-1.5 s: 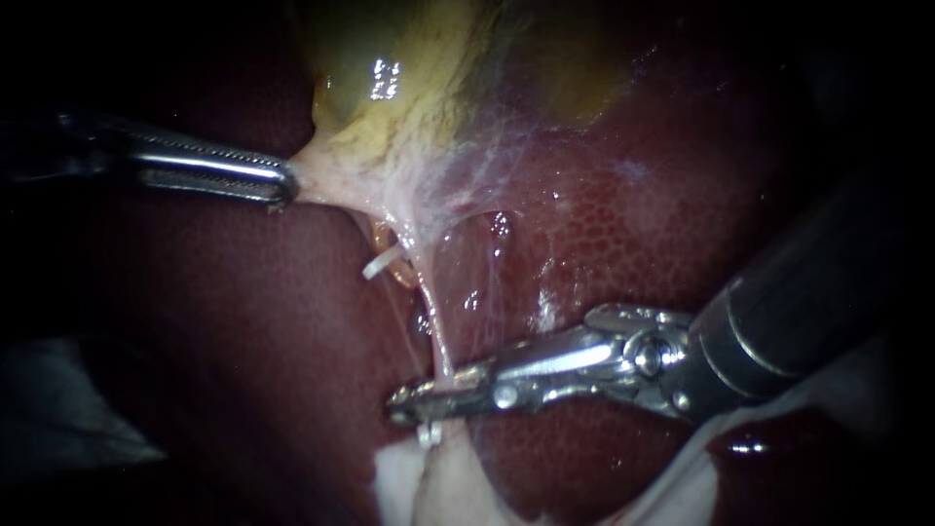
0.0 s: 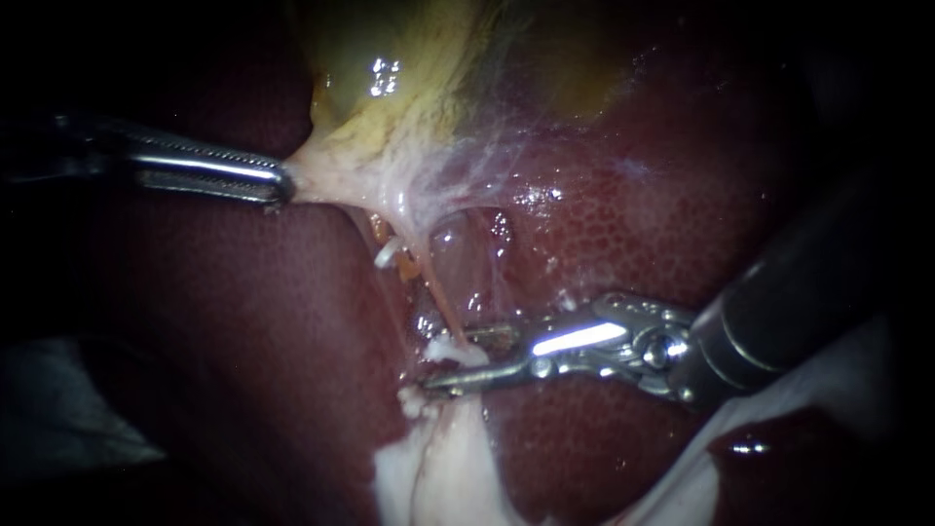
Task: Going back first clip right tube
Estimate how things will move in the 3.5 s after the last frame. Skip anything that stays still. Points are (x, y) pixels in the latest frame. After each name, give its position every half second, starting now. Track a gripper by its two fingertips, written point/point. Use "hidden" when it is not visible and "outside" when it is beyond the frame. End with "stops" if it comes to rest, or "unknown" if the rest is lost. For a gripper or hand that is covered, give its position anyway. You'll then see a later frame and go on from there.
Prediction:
white surgical clip: (454, 352) (453, 357) (449, 358) (443, 356) (441, 355) (446, 360) (431, 364) (443, 371)
left gripper: (291, 177)/(288, 194) (289, 177)/(286, 194) (289, 177)/(286, 194) (291, 177)/(288, 194) (292, 177)/(289, 194) (291, 177)/(288, 194) (294, 180)/(291, 197) (325, 193)/(321, 211)
right gripper: (419, 332)/(415, 389) (423, 335)/(411, 399) (423, 335)/(407, 402) (418, 327)/(401, 395) (423, 321)/(407, 391) (475, 307)/(470, 387) (545, 262)/(539, 353) (561, 264)/(555, 356)

